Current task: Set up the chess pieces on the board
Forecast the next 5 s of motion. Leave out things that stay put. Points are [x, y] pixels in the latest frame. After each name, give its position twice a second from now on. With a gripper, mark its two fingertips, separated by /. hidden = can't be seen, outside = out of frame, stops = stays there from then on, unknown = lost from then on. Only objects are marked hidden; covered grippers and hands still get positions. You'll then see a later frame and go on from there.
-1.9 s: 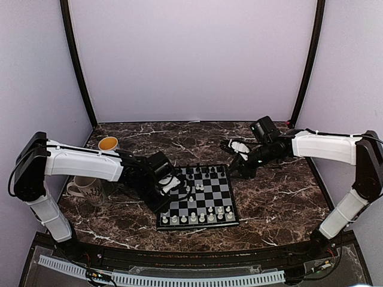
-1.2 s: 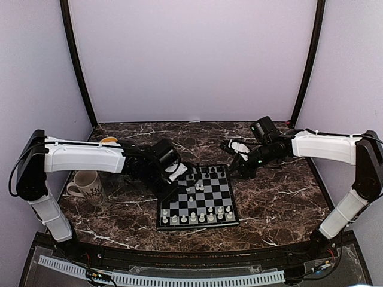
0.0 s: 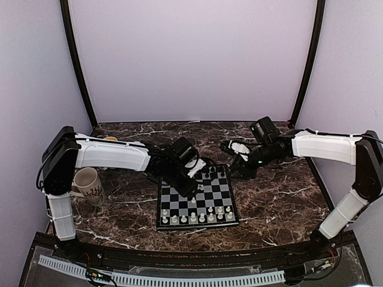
white pawn: [193, 200] hidden hidden [176, 211] [176, 211] hidden hidden [174, 213] stops
white pawn: hidden hidden hidden hidden hidden hidden hidden [188, 189] hidden hidden [181, 202]
robot's left gripper: [192, 190]/[196, 194] [194, 198]/[198, 202] [193, 200]/[194, 201] [178, 208]/[178, 209] [177, 209]/[178, 211] [176, 211]/[177, 212] [174, 210]/[177, 214] [181, 189]/[185, 195] [186, 184]/[192, 189] [188, 186]/[190, 187] [181, 197]/[182, 199]

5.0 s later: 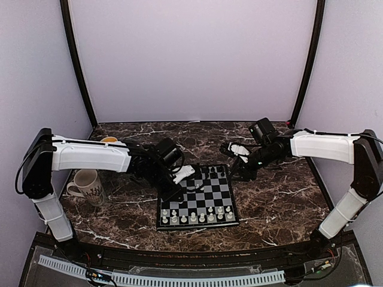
white pawn: [181, 202] [182, 211] stops
white pawn: [197, 187] hidden hidden hidden [197, 187] [197, 187] [197, 187] [195, 188] [191, 194] [191, 208] [191, 212]
robot's left gripper: [181, 198]/[182, 200] [182, 209]/[183, 210] [184, 210]/[184, 211] [183, 209]/[185, 213] [187, 189]/[191, 196] [193, 180]/[197, 186] [197, 181]/[200, 185] [198, 185]/[199, 186] [190, 190]/[191, 192] [192, 205]/[193, 207] [191, 209]/[192, 210]

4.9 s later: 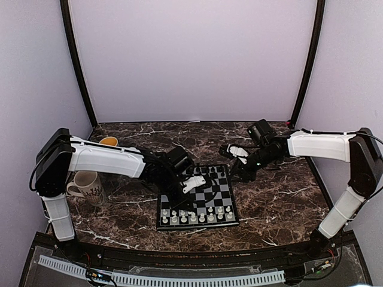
white pawn: hidden hidden [202, 188] [202, 188] [202, 188] [202, 188] [201, 191] [199, 202] [200, 206] [202, 210] [202, 210]
robot's left gripper: [191, 209]/[192, 210] [193, 208]/[194, 210] [192, 207]/[194, 212] [185, 166]/[190, 173] [155, 146]/[162, 151] stops
robot's right gripper: [229, 180]/[231, 173] [229, 181]/[231, 174] [229, 181]/[231, 174] [221, 173]/[223, 166] [205, 193]/[206, 185] [201, 190]/[203, 183] [201, 190]/[201, 188] [199, 203]/[199, 201] [201, 210]/[200, 208] [201, 212]/[201, 209] [202, 213]/[202, 209]

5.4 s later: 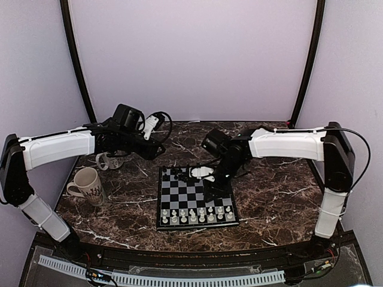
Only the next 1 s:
robot's left gripper: [156, 145]/[165, 150] [144, 130]/[159, 138] [115, 110]/[139, 117]
robot's right gripper: [206, 201]/[206, 195] [251, 146]/[257, 135] [277, 114]/[301, 109]

